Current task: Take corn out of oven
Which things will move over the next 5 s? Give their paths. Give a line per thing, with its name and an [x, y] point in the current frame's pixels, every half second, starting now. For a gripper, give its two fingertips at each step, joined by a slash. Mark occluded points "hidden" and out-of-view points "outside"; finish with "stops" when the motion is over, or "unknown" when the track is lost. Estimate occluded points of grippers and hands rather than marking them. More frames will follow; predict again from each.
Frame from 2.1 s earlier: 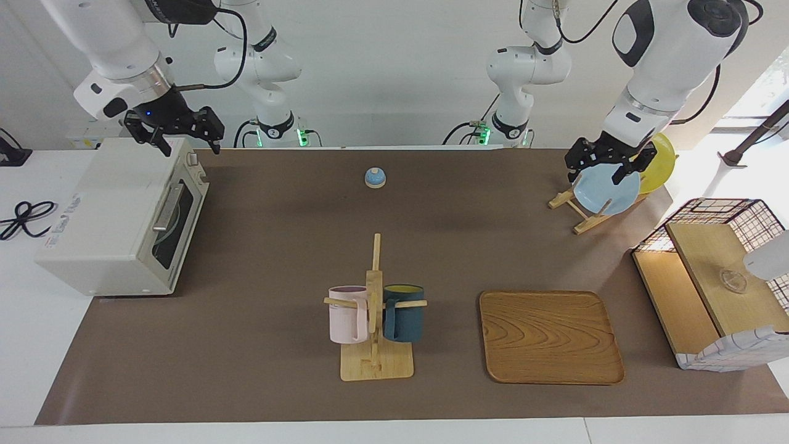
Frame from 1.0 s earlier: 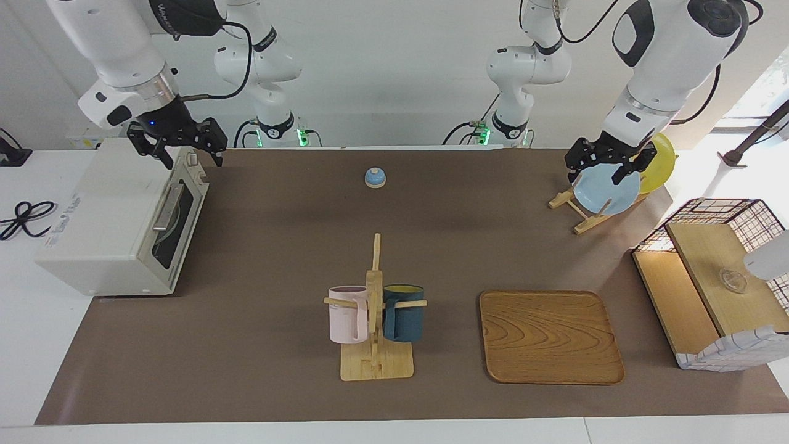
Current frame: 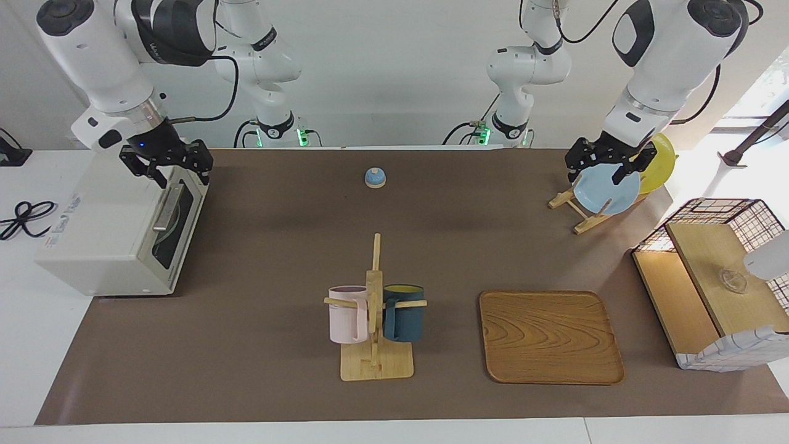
toaster oven door: [174, 226] [174, 226] [174, 226] [174, 226] [177, 226] [196, 228] [211, 238] [216, 243] stops
pale green plate: hidden hidden hidden hidden hidden [160, 223] [169, 224] [173, 226] stops
robot's right gripper: [165, 185]/[204, 182] [176, 199]/[180, 199] [167, 207]/[168, 207] [162, 210]/[163, 210] [167, 211]/[168, 211] [217, 225]/[217, 225] [243, 243]/[243, 243] [250, 253]/[251, 253] [258, 250]/[259, 250] [215, 218]/[235, 218] [205, 221]/[229, 221]

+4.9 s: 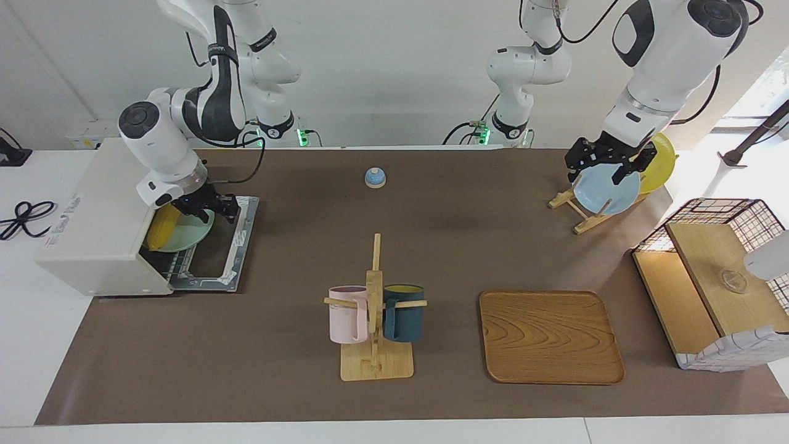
pale green plate: [179, 226] [177, 226] [180, 228] [229, 228] [308, 219] [361, 237] [369, 238] stops
yellow corn cob: [163, 222] [163, 223] [169, 225] [220, 225] [298, 219] [352, 235] [364, 236] stops
robot's left gripper: [574, 179]/[615, 181] [574, 179]/[615, 181] [574, 179]/[615, 181] [574, 179]/[615, 181] [574, 179]/[616, 181] [575, 179]/[616, 181] [575, 180]/[616, 181] [574, 183]/[616, 184] [502, 194]/[542, 200] [414, 216]/[450, 224] [373, 222]/[407, 231]
robot's right gripper: [207, 220]/[231, 221] [199, 222]/[222, 222] [211, 223]/[213, 223] [266, 215]/[267, 215] [343, 215]/[344, 215] [393, 235]/[394, 235] [397, 234]/[413, 235] [363, 238]/[363, 238] [290, 250]/[290, 250] [261, 254]/[261, 254] [249, 249]/[249, 249]

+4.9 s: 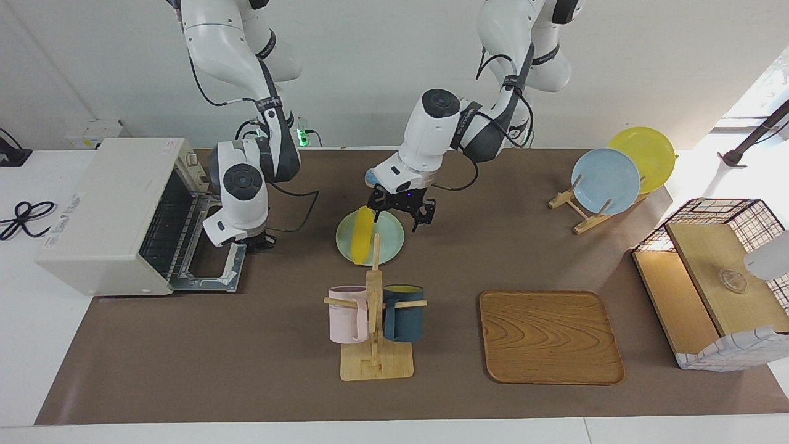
toaster oven door: [216, 243] [203, 233] [176, 226] stops
yellow corn cob: [361, 236] [361, 236] [361, 236] [361, 236] [361, 236] [368, 236] [387, 239] [459, 248] [534, 275] [556, 320] [555, 338]
robot's left gripper: [377, 222]/[412, 231] [350, 218]/[381, 228] [342, 221]/[374, 230] [346, 226]/[377, 233] [345, 227]/[376, 233] [354, 233]/[371, 236] [364, 238]/[382, 241] [443, 230]/[463, 231] [538, 265]/[558, 263] [543, 325]/[562, 323] [543, 336]/[562, 334]
robot's right gripper: [250, 250]/[250, 250] [232, 230]/[232, 230] [160, 205]/[161, 205] [176, 194]/[177, 194] [196, 178]/[208, 177] [185, 171]/[229, 167] [188, 171]/[232, 167] [184, 171]/[229, 168] [182, 171]/[227, 168] [168, 164]/[213, 163] [170, 165]/[215, 163]

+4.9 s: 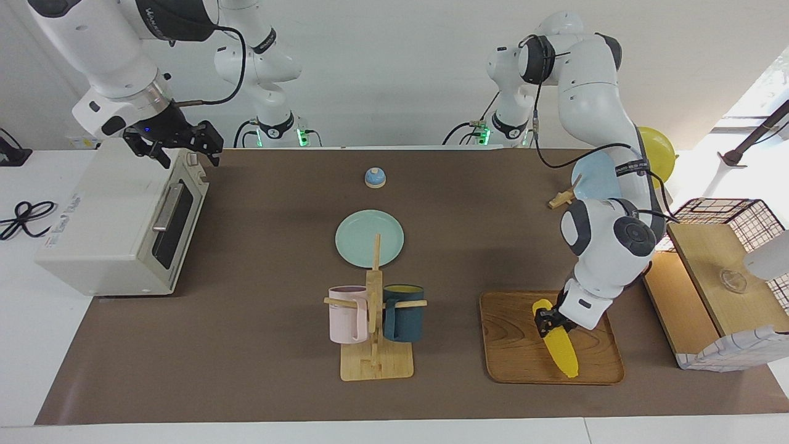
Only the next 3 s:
robot's left gripper: [545, 335]/[563, 333] [537, 334]/[570, 331] [558, 303]/[596, 300] [582, 226]/[623, 223] [580, 179]/[619, 176] [573, 181]/[610, 179] [574, 182]/[612, 179]

